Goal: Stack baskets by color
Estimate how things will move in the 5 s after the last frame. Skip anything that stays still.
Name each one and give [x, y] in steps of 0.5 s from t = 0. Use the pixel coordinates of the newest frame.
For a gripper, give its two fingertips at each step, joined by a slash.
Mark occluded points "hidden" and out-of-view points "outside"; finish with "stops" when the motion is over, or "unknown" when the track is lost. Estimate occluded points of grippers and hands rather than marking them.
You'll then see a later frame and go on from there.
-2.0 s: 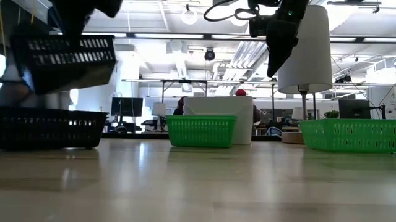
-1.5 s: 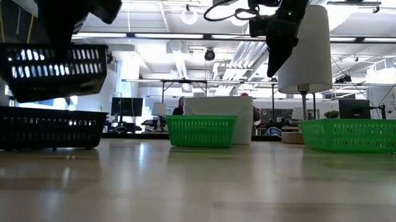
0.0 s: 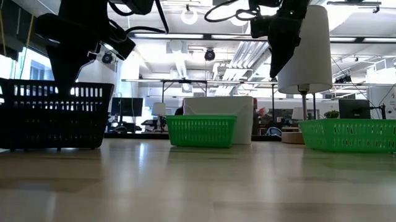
black plastic basket: [53, 105] [49, 125] stops
green plastic basket: [351, 135] [351, 135] [351, 135] [351, 135] [351, 135] [341, 124] [325, 106] [308, 88] [261, 59] [228, 38] [216, 32]
robot's left gripper: [65, 96]/[65, 97] [68, 94]/[65, 95] [97, 77]/[93, 77] [123, 77]/[120, 75] [123, 77]/[119, 75] [118, 60]/[115, 55] [123, 43]/[122, 38] [107, 65]/[107, 62] [104, 70]/[102, 67] [109, 74]/[107, 73] [104, 74]/[104, 73]
robot's right gripper: [271, 76]/[272, 78] [279, 77]/[279, 79] [309, 83]/[306, 86] [348, 107]/[342, 109] [363, 121]/[355, 122] [373, 138]/[371, 138] [355, 128]/[355, 128] [308, 84]/[308, 84] [251, 46]/[251, 46] [222, 34]/[222, 34] [214, 25]/[214, 25]

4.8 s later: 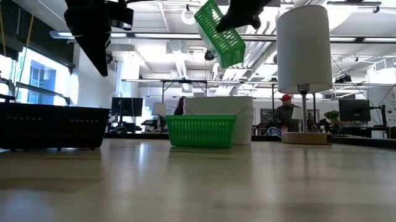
green plastic basket: [220, 33] [210, 30] [205, 65] [207, 86] [209, 102] [211, 115] [213, 128] stops
green plastic basket: [201, 131] [201, 131] [201, 131] [201, 131] [204, 131] [208, 131] [213, 131] stops
robot's left gripper: [107, 76]/[106, 75] [103, 72]/[103, 72] [100, 73]/[99, 73] [100, 73]/[99, 73] [101, 73]/[99, 73] [101, 73]/[99, 73] [101, 73]/[99, 73] [91, 72]/[87, 71] [94, 71]/[89, 71] [99, 74]/[95, 75] [99, 77]/[95, 78]
robot's right gripper: [217, 32]/[217, 32] [208, 28]/[208, 28] [204, 63]/[204, 63] [206, 85]/[206, 85] [213, 103]/[213, 103] [219, 109]/[219, 109] [220, 108]/[221, 108] [226, 98]/[225, 97] [242, 95]/[242, 93] [246, 100]/[247, 99] [247, 101]/[248, 99]

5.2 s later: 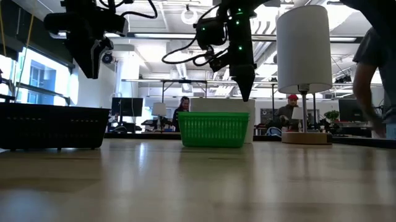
black plastic basket: [49, 125] [49, 125] [49, 125] [49, 125] [49, 125] [57, 124] [72, 124] [90, 124] [107, 124] [107, 124] [103, 123]
black plastic basket: [49, 129] [49, 129] [49, 129] [49, 129] [49, 129] [56, 129] [72, 130] [89, 131] [106, 131] [106, 131] [103, 131]
robot's left gripper: [96, 78]/[91, 78] [65, 76]/[61, 74] [68, 86]/[65, 85] [69, 100]/[68, 100] [71, 113]/[69, 114] [79, 124]/[78, 124] [111, 116]/[111, 116] [128, 118]/[128, 117] [140, 124]/[139, 124] [141, 113]/[138, 110] [126, 105]/[119, 102]
robot's right gripper: [246, 101]/[247, 98] [243, 81]/[244, 79] [244, 79]/[245, 78] [244, 78]/[245, 77] [244, 78]/[245, 77] [250, 78]/[250, 77] [255, 78]/[255, 77] [257, 77]/[257, 76] [258, 76]/[259, 76] [248, 67]/[251, 69] [227, 52]/[230, 57]

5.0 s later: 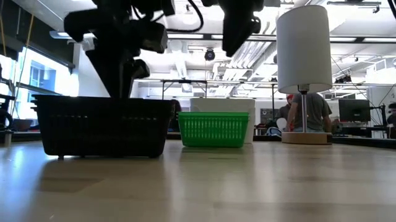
black plastic basket: [103, 123] [103, 123] [103, 123] [103, 123] [103, 123] [111, 118] [128, 112] [138, 120] [159, 126] [183, 127] [207, 128]
black plastic basket: [103, 131] [103, 131] [103, 131] [103, 131] [103, 131] [110, 126] [125, 118] [137, 127] [159, 132] [183, 133] [207, 134]
robot's left gripper: [126, 105]/[119, 102] [115, 91]/[109, 89] [107, 65]/[103, 63] [96, 38]/[94, 35] [90, 30]/[89, 25] stops
robot's right gripper: [227, 52]/[230, 57] [220, 26]/[225, 30] [200, 9]/[203, 18] [161, 6]/[164, 17] [144, 57]/[149, 63] [150, 107]/[155, 111] [171, 120]/[176, 123] [177, 116]/[183, 119] [202, 117]/[206, 118] [237, 122]/[239, 121] [252, 118]/[251, 117]

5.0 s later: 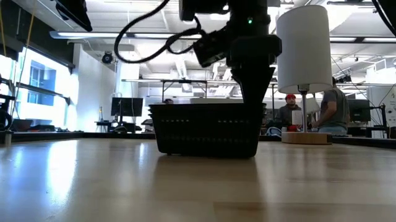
black plastic basket: [207, 128] [208, 128] [208, 128] [219, 128] stops
black plastic basket: [207, 134] [208, 134] [208, 134] [219, 134] stops
robot's left gripper: [91, 31]/[89, 26] [91, 31]/[89, 26] [91, 31]/[89, 26] [91, 31]/[89, 26] [93, 39]/[89, 31] [96, 51]/[89, 42] [92, 65]/[82, 55] [92, 72]/[82, 64] [93, 69]/[82, 62] stops
robot's right gripper: [252, 118]/[251, 117] [244, 105]/[245, 107] [252, 111]/[252, 112] [267, 112]/[266, 111] [254, 65]/[254, 66] [271, 31]/[273, 29] [295, 56]/[297, 53] [309, 64]/[312, 65] [302, 52]/[302, 59] [310, 41]/[305, 49] [315, 49]/[310, 57]

